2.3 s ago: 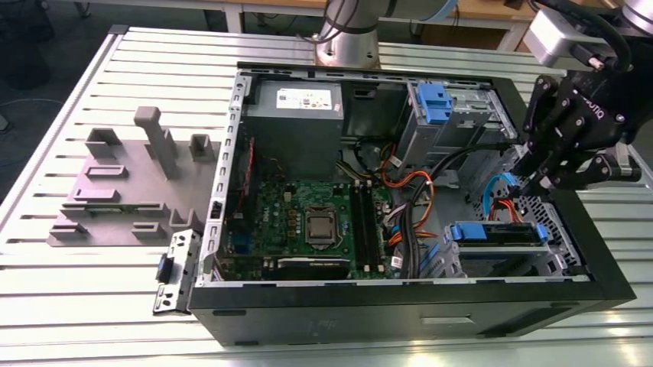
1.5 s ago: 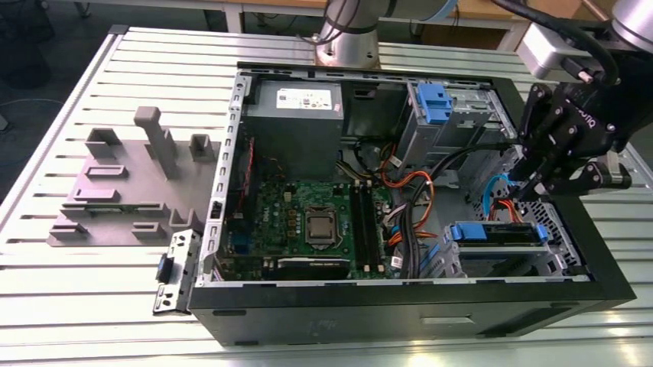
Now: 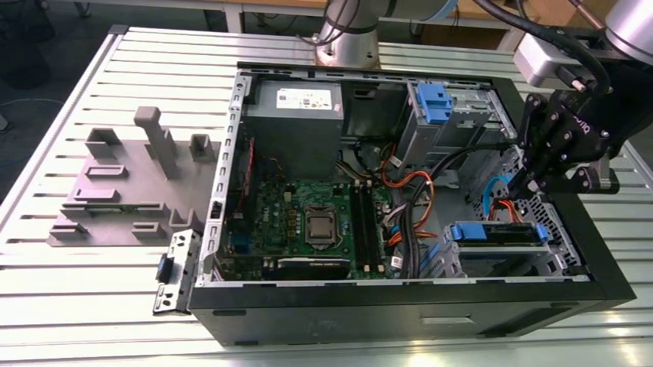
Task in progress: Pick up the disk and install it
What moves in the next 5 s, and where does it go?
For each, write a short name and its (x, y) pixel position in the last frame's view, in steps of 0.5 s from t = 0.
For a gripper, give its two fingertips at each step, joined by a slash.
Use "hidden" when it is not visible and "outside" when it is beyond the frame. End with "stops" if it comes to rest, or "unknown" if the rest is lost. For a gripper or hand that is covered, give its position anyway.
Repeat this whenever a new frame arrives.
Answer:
gripper: (519, 189)/(521, 193) (518, 190)/(520, 195) (517, 193)/(519, 198) (518, 194)/(520, 198) (514, 196)/(516, 201) (514, 201)/(516, 205) stops

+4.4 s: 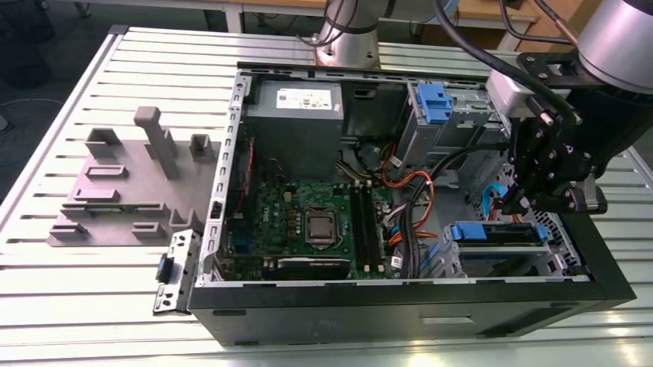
gripper: (514, 203)/(516, 208) (513, 204)/(515, 208) (511, 205)/(514, 210) (511, 207)/(513, 212) (511, 211)/(513, 215) (510, 213)/(512, 217) (510, 216)/(512, 220) stops

